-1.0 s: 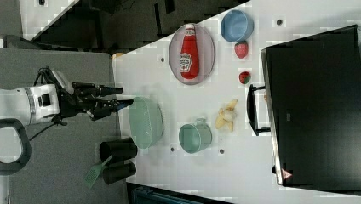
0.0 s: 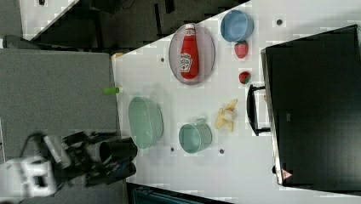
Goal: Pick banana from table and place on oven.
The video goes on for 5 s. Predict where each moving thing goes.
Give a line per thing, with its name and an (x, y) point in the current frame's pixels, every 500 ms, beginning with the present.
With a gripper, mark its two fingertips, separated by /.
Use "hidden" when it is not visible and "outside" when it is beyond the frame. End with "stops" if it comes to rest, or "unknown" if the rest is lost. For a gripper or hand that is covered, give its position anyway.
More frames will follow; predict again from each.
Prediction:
peeled toy banana: (226, 116) (226, 116) (226, 116) (226, 116) (227, 112) (227, 109) (201, 108) (190, 108) (189, 107) (213, 106) (280, 106)
black robot gripper: (120, 135)/(134, 162) (156, 125)/(170, 147) (192, 115)/(205, 132) (203, 110)/(218, 126) (210, 111)/(220, 123) (216, 113)/(221, 120) (189, 114)/(194, 121) (177, 113)/(182, 121) (174, 110)/(179, 120) (195, 109)/(201, 121) (258, 113)/(267, 124)

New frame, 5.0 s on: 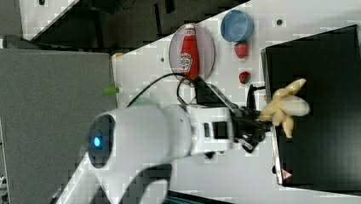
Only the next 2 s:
peeled toy banana: (285, 106) (315, 110) (315, 112) (311, 112) (309, 113)
black robot gripper: (263, 114)/(272, 125) (298, 121)/(309, 122) (249, 117)/(264, 126) (189, 112)/(208, 131) (158, 109)/(179, 134)

